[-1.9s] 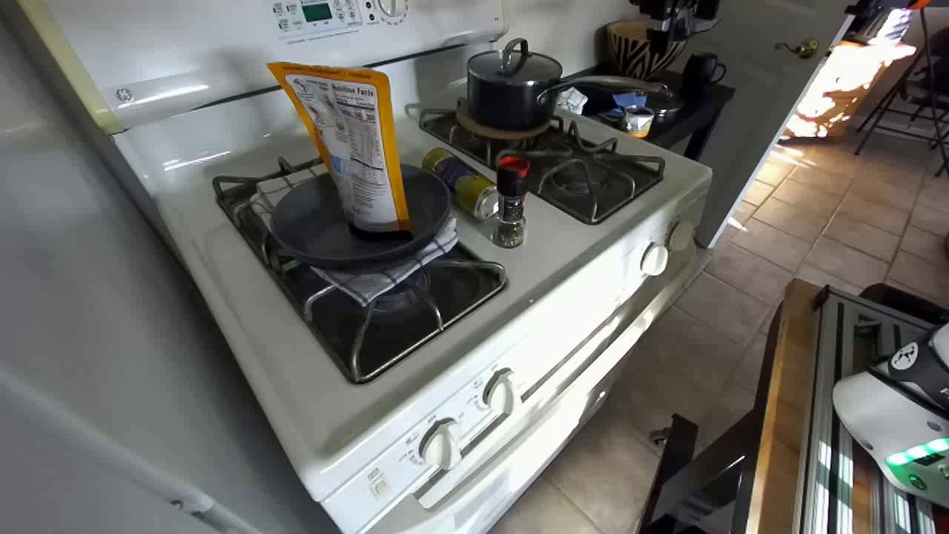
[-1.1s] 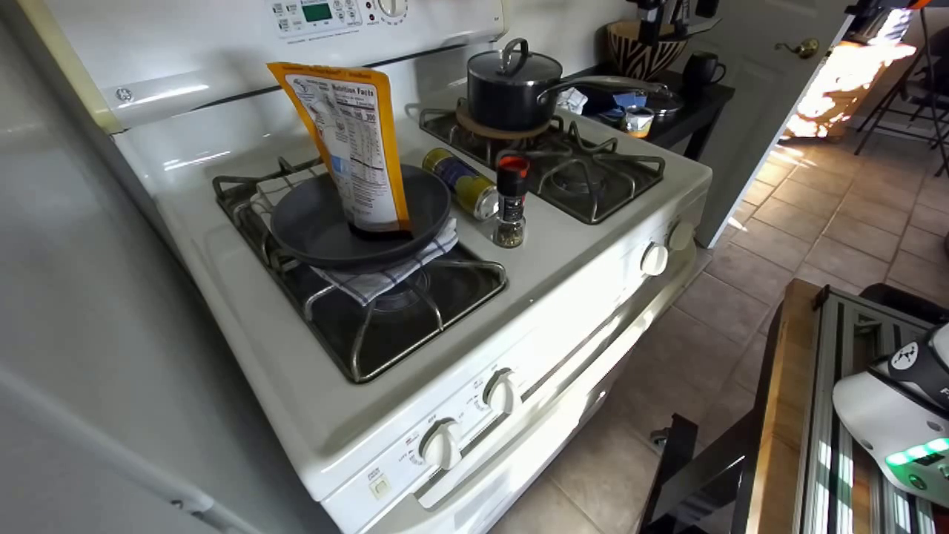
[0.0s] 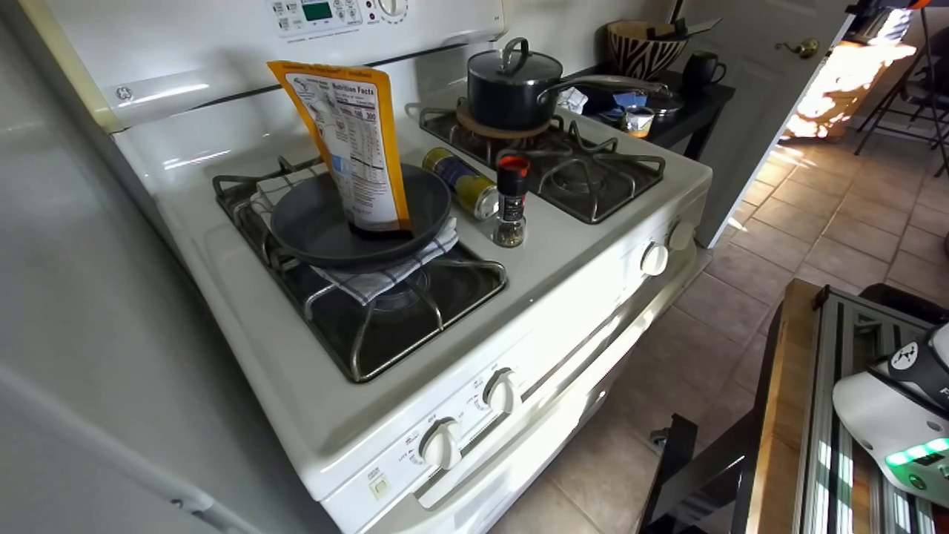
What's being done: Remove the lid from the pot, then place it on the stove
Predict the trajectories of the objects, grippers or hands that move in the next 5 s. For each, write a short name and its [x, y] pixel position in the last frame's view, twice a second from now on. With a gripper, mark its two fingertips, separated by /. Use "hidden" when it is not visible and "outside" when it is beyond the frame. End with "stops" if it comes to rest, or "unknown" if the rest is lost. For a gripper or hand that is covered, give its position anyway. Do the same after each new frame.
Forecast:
gripper: outside outside [546, 10]/[488, 10] [539, 18]/[483, 16] [543, 21]/[491, 23] [529, 28]/[478, 23] [528, 33]/[478, 27] [536, 47]/[488, 40] [536, 57]/[509, 51] [518, 54]/[512, 53] [514, 52]/[509, 51]

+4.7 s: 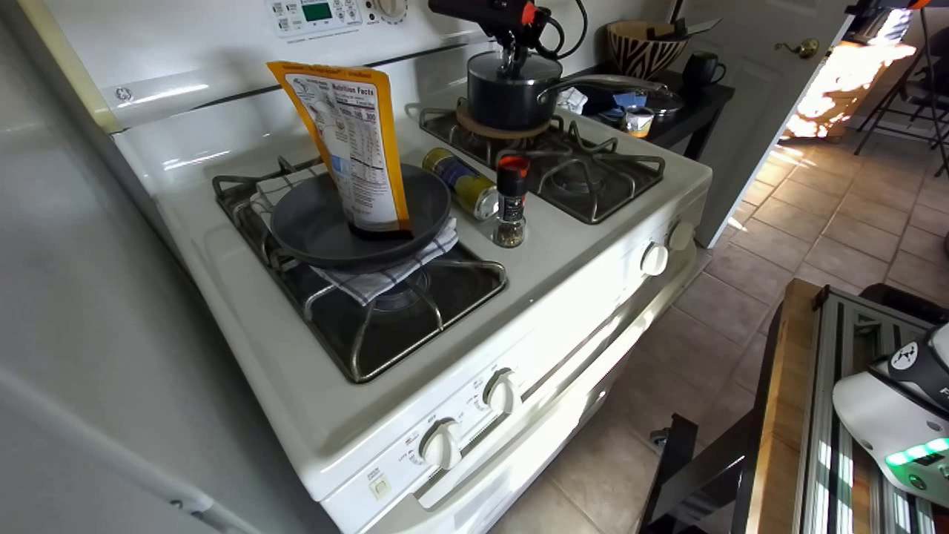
glass pot lid: [515, 65] [510, 62] [506, 59] [504, 58] [507, 65] [507, 65] [507, 65] [507, 65] [501, 59] [489, 57] [504, 64]
gripper: [518, 54]/[512, 53] [510, 48]/[504, 47] [500, 39]/[494, 37] [501, 44]/[495, 42] [511, 57]/[498, 54] [527, 66]/[486, 62] [516, 59]/[500, 57] [508, 56]/[501, 55] [502, 47]/[495, 45] [489, 46]/[482, 44] [500, 39]/[492, 38]

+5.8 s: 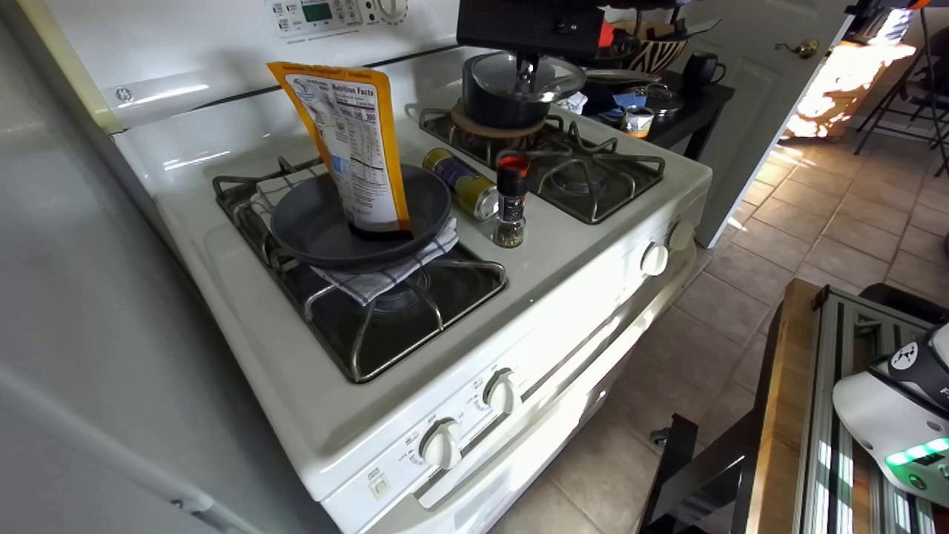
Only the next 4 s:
glass pot lid: [528, 76] [541, 100] [562, 124] [580, 132] [584, 135] [589, 138] [588, 142] [584, 147] [580, 151]
gripper: [531, 62]/[522, 61] [547, 86]/[538, 86] [570, 111]/[561, 111] [585, 119]/[576, 118] [589, 122]/[580, 121] [593, 129]/[585, 127] [592, 130]/[584, 129] [585, 134]/[578, 133] [583, 142]/[568, 140]

